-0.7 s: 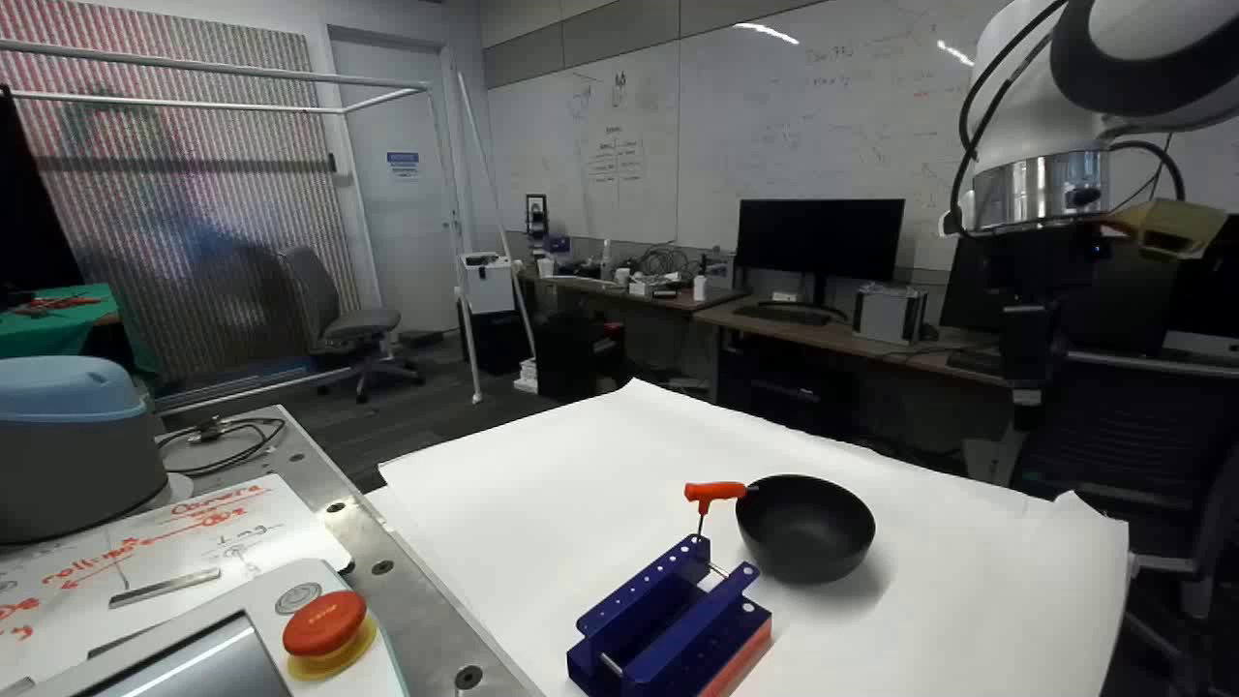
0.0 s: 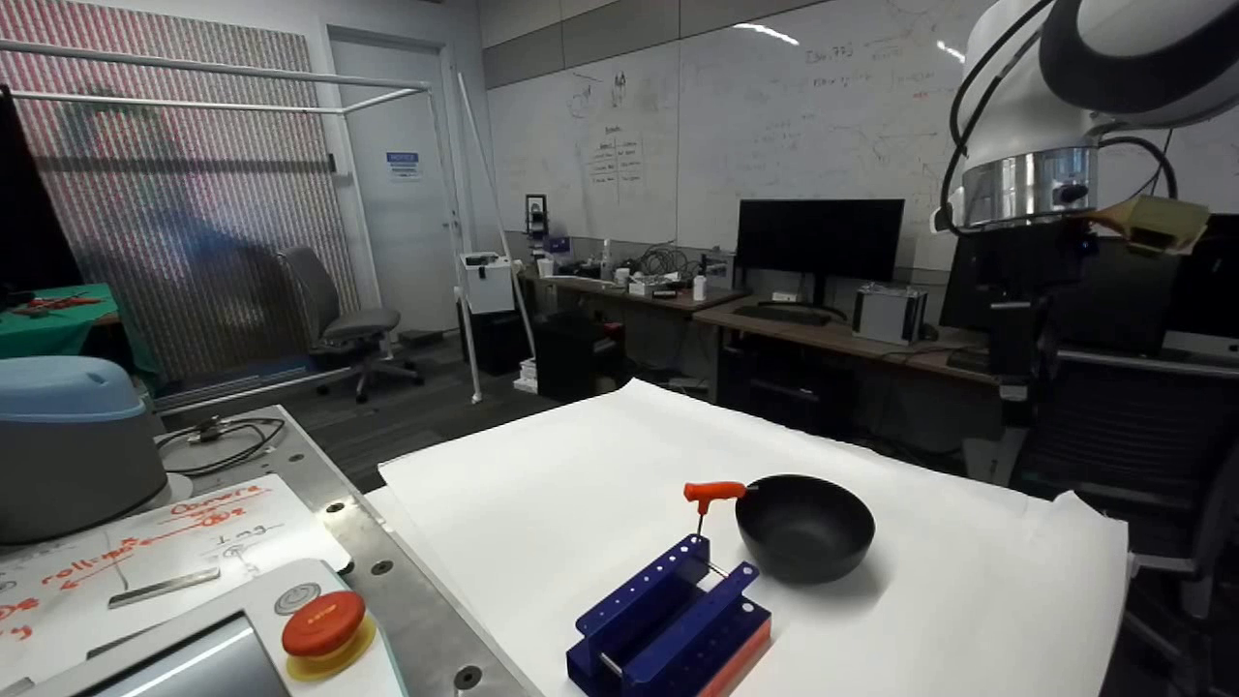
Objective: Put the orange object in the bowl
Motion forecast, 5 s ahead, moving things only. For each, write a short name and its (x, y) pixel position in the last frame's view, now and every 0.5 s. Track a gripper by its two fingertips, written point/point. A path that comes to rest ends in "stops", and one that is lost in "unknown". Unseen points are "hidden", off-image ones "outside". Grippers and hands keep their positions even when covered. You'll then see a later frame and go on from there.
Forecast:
orange T-handle hex key: (709, 505) (709, 505) (709, 505) (709, 505) (713, 504) (754, 479) (809, 445) (845, 478) (862, 522) (871, 544) (871, 544)
gripper: (1036, 407)/(1020, 429) (885, 433)/(867, 467) (762, 460)/(739, 498) (726, 487)/(707, 522) (714, 504)/(708, 516) (724, 447)/(719, 455) (796, 400)/(788, 410) (860, 469)/(853, 481) (851, 486)/(830, 521) (829, 462)/(803, 499) (841, 431)/(820, 450)

